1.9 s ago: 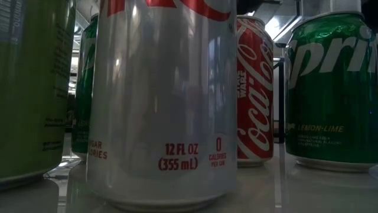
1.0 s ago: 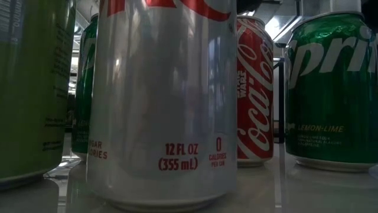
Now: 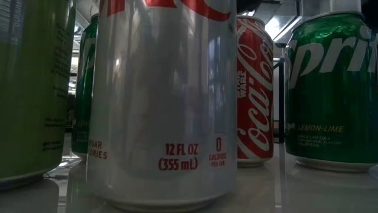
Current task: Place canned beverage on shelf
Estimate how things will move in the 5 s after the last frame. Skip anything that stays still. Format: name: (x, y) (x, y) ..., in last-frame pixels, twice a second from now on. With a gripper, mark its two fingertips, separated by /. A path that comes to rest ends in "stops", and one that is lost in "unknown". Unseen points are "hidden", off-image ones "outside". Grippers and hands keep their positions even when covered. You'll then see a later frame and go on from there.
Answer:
left gripper: outside (56, 74)/(94, 74) (62, 81)/(96, 78) (64, 83)/(97, 80) (58, 67)/(97, 67) (59, 51)/(98, 51) (68, 53)/(100, 53) (68, 53)/(100, 53) (68, 53)/(100, 53) (66, 53)/(100, 53) outside

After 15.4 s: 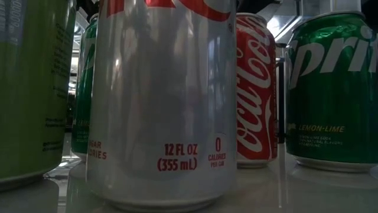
red Coca-Cola can: (246, 91) (246, 91) (246, 91) (246, 91) (245, 90) (243, 90) (247, 81) (246, 44) (232, 6) hidden hidden
right gripper: (239, 18)/(216, 27) (239, 18)/(216, 27) (243, 13)/(219, 27) (257, 27)/(224, 35) (248, 40)/(221, 46) (244, 39)/(221, 45) (247, 25)/(226, 34) (255, 6)/(233, 17) outside outside outside

